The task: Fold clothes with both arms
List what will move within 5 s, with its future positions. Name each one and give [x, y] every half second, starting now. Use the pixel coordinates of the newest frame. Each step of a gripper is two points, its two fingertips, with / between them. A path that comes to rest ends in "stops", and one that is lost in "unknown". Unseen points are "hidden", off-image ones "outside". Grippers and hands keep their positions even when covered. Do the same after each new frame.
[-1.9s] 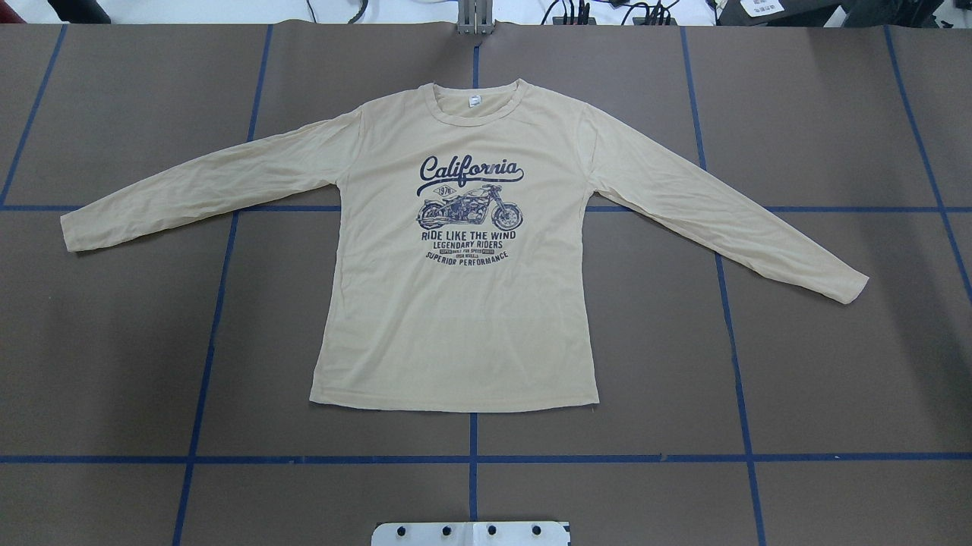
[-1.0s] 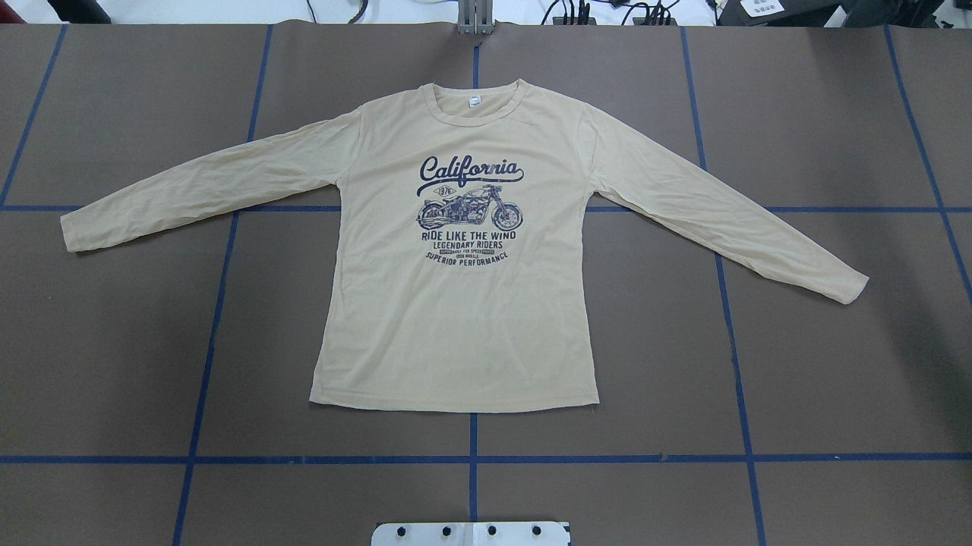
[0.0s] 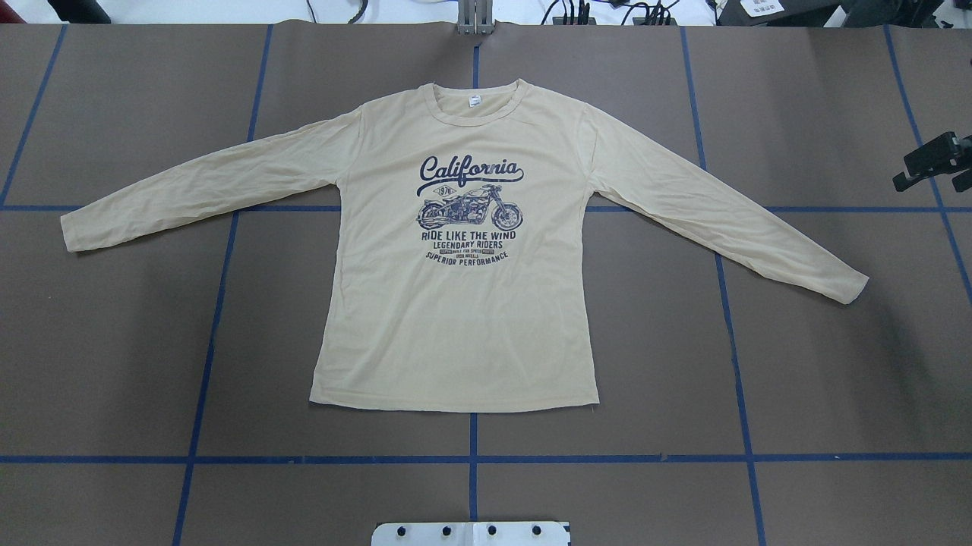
beige long-sleeve shirt: [463, 240] [463, 240] [463, 240] [463, 240] [463, 240] [463, 240] [463, 240] [463, 240] [457, 238] [449, 237] [440, 235]
robot's right gripper: [896, 188]/[950, 188] [851, 246]/[903, 245] [828, 265]/[878, 260] [821, 272]/[869, 266] [825, 283]/[873, 278] [828, 288]/[875, 284] [830, 287]/[859, 285] [838, 284]/[840, 283] [800, 242]/[802, 241] [722, 145]/[724, 145] [615, 47]/[617, 47]

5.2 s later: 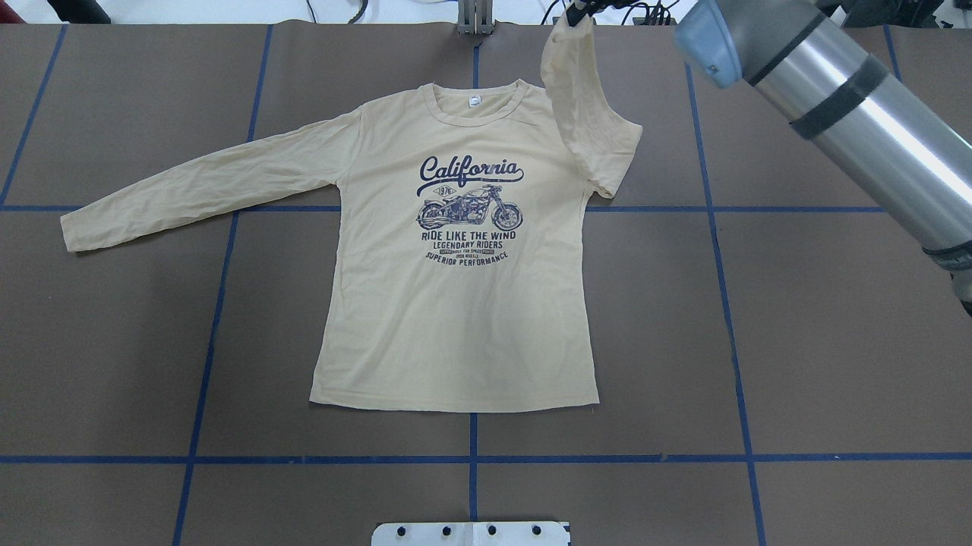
robot's left gripper: outside outside outside outside outside outside outside outside [7, 138]/[64, 140] [19, 186]/[73, 184] [39, 214]/[90, 213]
robot's right gripper: [570, 24]/[572, 24] [491, 46]/[494, 46] [467, 85]/[469, 85] [431, 111]/[434, 111] [396, 125]/[398, 125] [382, 126]/[397, 122] [358, 123]/[407, 114] [358, 115]/[417, 111] [425, 101]/[487, 101] [518, 102]/[583, 97] [589, 113]/[653, 110]

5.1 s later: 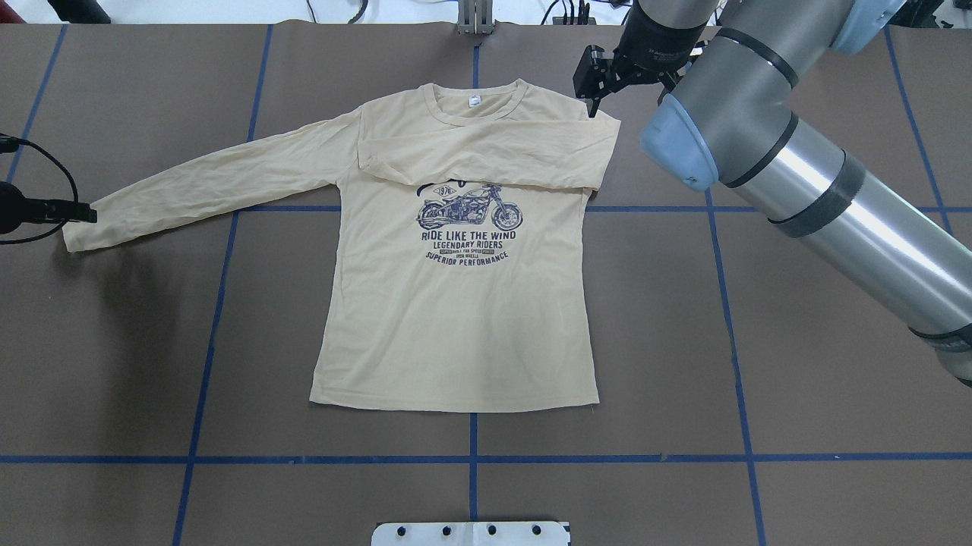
beige long-sleeve shirt: [431, 241] [431, 241] [431, 241] [429, 241] [432, 241] [435, 241] [443, 242] [455, 244] [461, 247] stops
robot's left gripper: [42, 216]/[93, 216] [56, 227]/[102, 227] [65, 228]/[97, 229] [71, 230]/[89, 230] [86, 222]/[87, 222] [125, 191]/[127, 191] [202, 104]/[204, 103] [316, 38]/[318, 37] [414, 63]/[416, 62] [434, 84]/[436, 83] [483, 138]/[485, 137]
robot's right gripper: [591, 113]/[655, 110] [599, 111]/[663, 108] [597, 110]/[662, 108] [597, 109]/[662, 107] [597, 110]/[662, 107] [614, 105]/[679, 103] [694, 119]/[759, 115] [750, 147]/[816, 142] stops

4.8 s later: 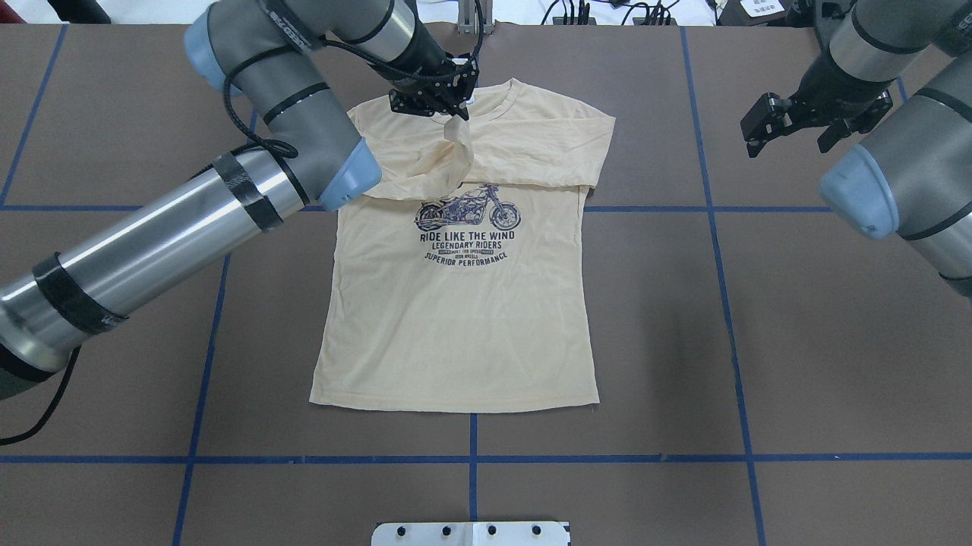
robot's left gripper: [461, 113]/[462, 112] [506, 159]/[507, 159] [518, 164]/[520, 164] [514, 166]/[532, 161] [502, 170]/[554, 156] [490, 173]/[542, 159] [411, 188]/[462, 174] [345, 203]/[399, 189] [326, 208]/[380, 196] stops
robot's right gripper: [752, 153]/[817, 148] [751, 153]/[816, 148] [749, 154]/[814, 149] [747, 154]/[812, 150] [747, 154]/[811, 151] [739, 157]/[803, 154] [666, 194]/[727, 198] [589, 286]/[646, 293] [556, 351]/[612, 355] [558, 370]/[613, 373] [559, 380]/[605, 383]

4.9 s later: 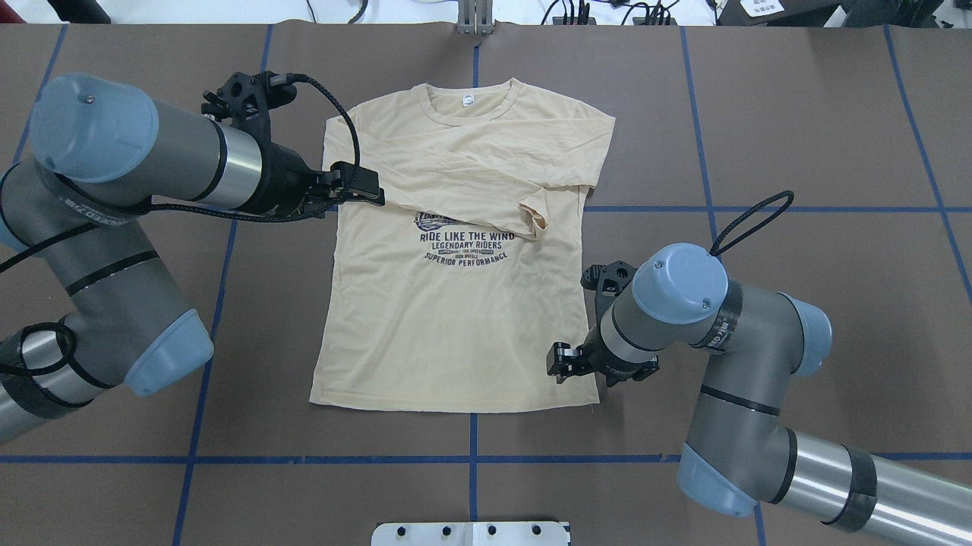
robot's left gripper: [327, 209]/[381, 197] [326, 208]/[381, 197] [326, 208]/[381, 197] [320, 211]/[375, 199] [274, 241]/[327, 230] [275, 327]/[330, 319] [286, 376]/[340, 369] [297, 390]/[346, 385] [296, 393]/[344, 388] [298, 395]/[341, 390] [305, 395]/[337, 391]
robot's right gripper: [559, 378]/[607, 381] [562, 387]/[601, 389] [574, 388]/[589, 389] [577, 385]/[578, 385] [573, 375]/[574, 375] [569, 361]/[569, 361] [567, 355]/[568, 355] [569, 351]/[570, 351] stops

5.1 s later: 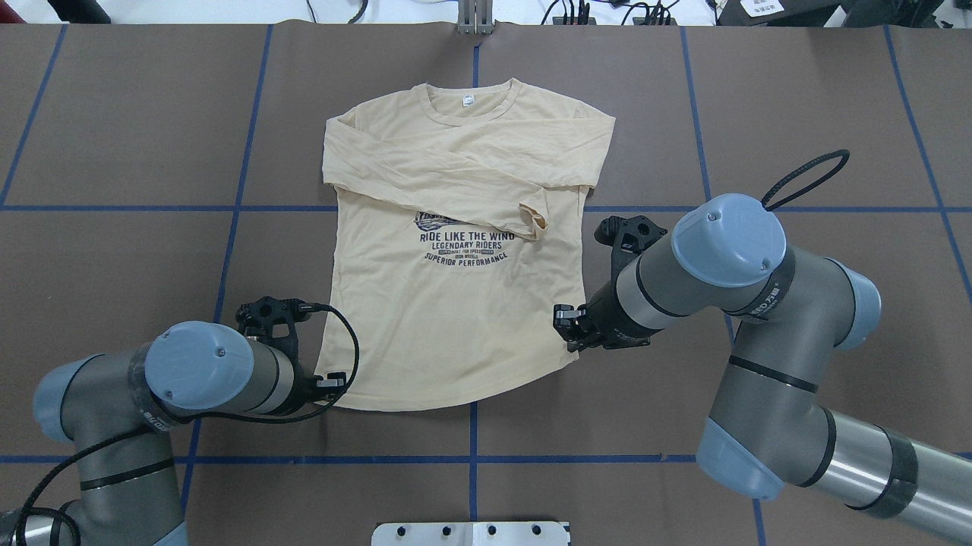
beige long-sleeve shirt: [459, 244] [459, 245] [465, 251] [476, 282] [486, 324] [487, 277] [486, 242] [487, 233] [488, 227] stops
robot's left gripper: [308, 394]/[336, 392] [327, 391]/[329, 391] [321, 388]/[323, 388] [309, 416]/[311, 416] [311, 468]/[312, 468] [316, 395]/[318, 395] [300, 243]/[302, 243] [312, 190]/[314, 190] [334, 180]/[335, 180] [356, 165]/[357, 165] [370, 147]/[371, 147]
robot's right gripper: [571, 346]/[572, 346] [572, 345]/[573, 345] [587, 353]/[588, 353] [625, 420]/[626, 420] [616, 476]/[616, 477] [628, 376]/[629, 377] [615, 282]/[616, 282] [635, 193]/[636, 193] [625, 165]/[626, 165] [611, 155]/[612, 155] [618, 153]/[618, 153]

